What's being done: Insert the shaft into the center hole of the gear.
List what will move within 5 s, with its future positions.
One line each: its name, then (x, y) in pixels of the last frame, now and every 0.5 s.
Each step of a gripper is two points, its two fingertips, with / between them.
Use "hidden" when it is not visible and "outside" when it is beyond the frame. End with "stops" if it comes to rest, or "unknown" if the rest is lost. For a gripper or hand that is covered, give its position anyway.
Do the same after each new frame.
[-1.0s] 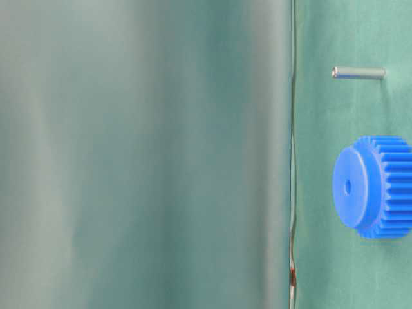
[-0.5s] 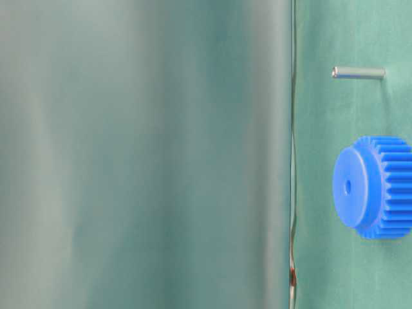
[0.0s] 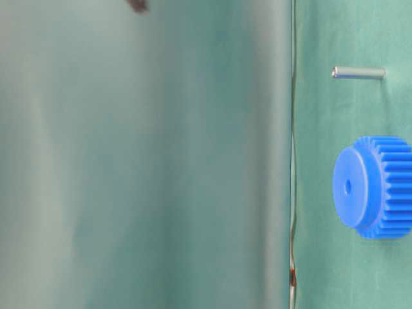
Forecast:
metal shaft: (359, 73) (359, 73) (359, 73) (359, 73) (359, 73) (328, 107) (297, 142) (291, 176) (309, 186) (325, 188) (323, 189)
black gripper: (143, 12)/(137, 10) (271, 60)/(255, 61) (296, 67)/(284, 65) (321, 74)/(313, 69) (346, 81)/(341, 73) (316, 116)/(312, 108) (285, 151)/(281, 143) (278, 187)/(274, 178) (296, 197)/(292, 187) (313, 202)/(309, 191) (312, 203)/(307, 192)

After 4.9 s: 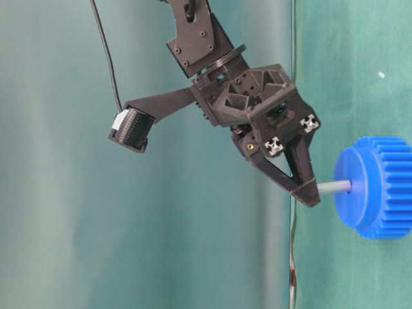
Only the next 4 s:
metal shaft: (325, 188) (320, 191) (319, 192) (320, 191) (322, 190) (314, 187) (328, 187) hidden hidden
black gripper: (313, 202)/(309, 191) (308, 205)/(304, 194) (309, 205)/(304, 194) (310, 205)/(305, 194) (311, 204)/(307, 193) (303, 201)/(299, 190) (317, 200)/(313, 189) (339, 198)/(334, 188) (344, 198)/(341, 187)

